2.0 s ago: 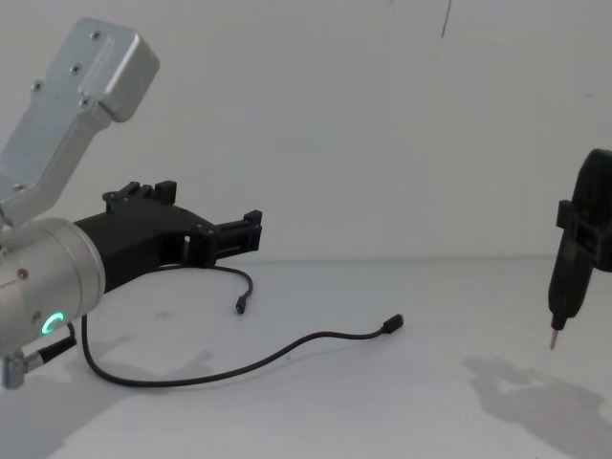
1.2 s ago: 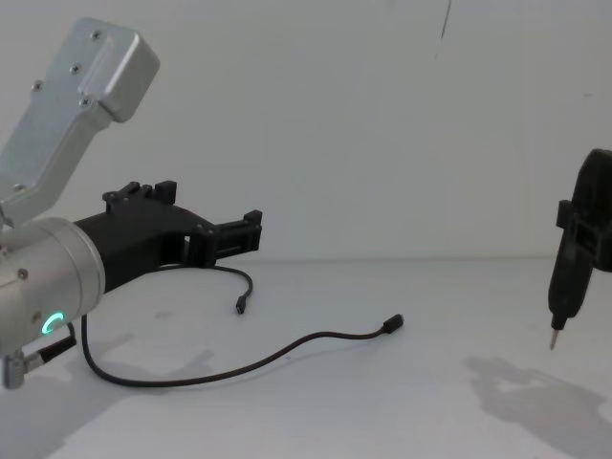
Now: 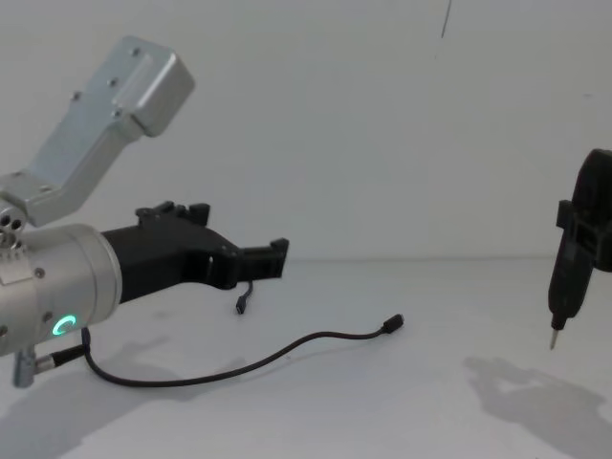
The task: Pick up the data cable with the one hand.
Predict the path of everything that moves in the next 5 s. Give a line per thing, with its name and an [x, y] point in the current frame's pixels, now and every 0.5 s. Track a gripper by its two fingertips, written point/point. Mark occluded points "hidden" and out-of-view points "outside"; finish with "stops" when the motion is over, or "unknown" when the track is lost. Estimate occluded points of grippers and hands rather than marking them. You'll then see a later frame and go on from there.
robot's left gripper: [213, 204]/[286, 242] [244, 238]/[306, 277] [243, 236]/[302, 265] [249, 252]/[303, 280] [269, 259]/[318, 292] [283, 275]/[330, 309] [286, 290]/[333, 322] [289, 300]/[335, 334] [295, 303]/[340, 340] [297, 315]/[341, 350] [306, 326]/[330, 345]

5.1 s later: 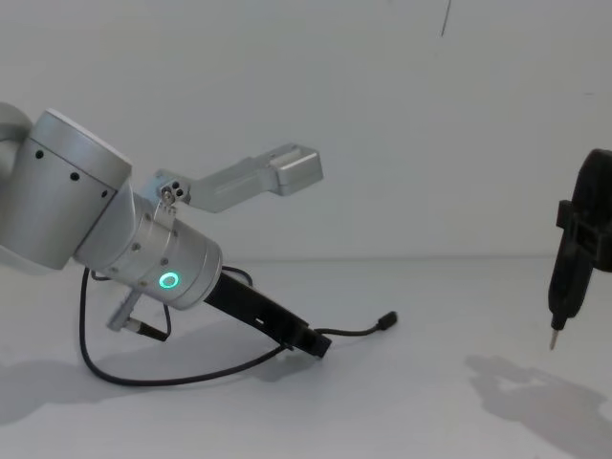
black data cable: [206, 336] [197, 333] [199, 334] [209, 334] [216, 322] [216, 290] [213, 278] [213, 286] [213, 292] stops
black voltage tester pen: [580, 239] [580, 239] [580, 236] [564, 184] [530, 135] [516, 113] [509, 88] [493, 65] [495, 80] [506, 115] [511, 144]
robot's left gripper: [307, 328]/[328, 344] [312, 333]/[316, 336] [316, 337]/[320, 340] [327, 341]/[329, 345] [323, 322]/[324, 327] [308, 267]/[309, 272] [293, 246]/[294, 251] [283, 262]/[283, 267] [279, 275]/[279, 281] [278, 279]/[278, 284] [278, 280]/[278, 285]
robot's right gripper: [569, 215]/[592, 211] [569, 215]/[592, 211] [568, 212]/[592, 209] [556, 164]/[580, 163] [523, 108]/[548, 110] [507, 84]/[533, 88] [507, 60]/[534, 64] [490, 28]/[517, 33] [493, 37]/[520, 43] [500, 89]/[527, 93] [503, 118]/[530, 122]

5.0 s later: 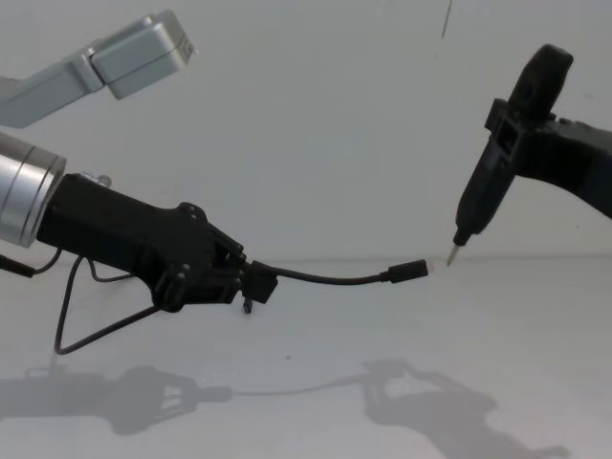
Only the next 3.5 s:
black voltage tester pen: [511, 144] [520, 152] [512, 149] [504, 146] [496, 142] stops
robot's right gripper: [503, 118]/[530, 122] [512, 125]/[539, 129] [502, 110]/[529, 115] [490, 107]/[516, 112] [490, 115]/[515, 121] stops

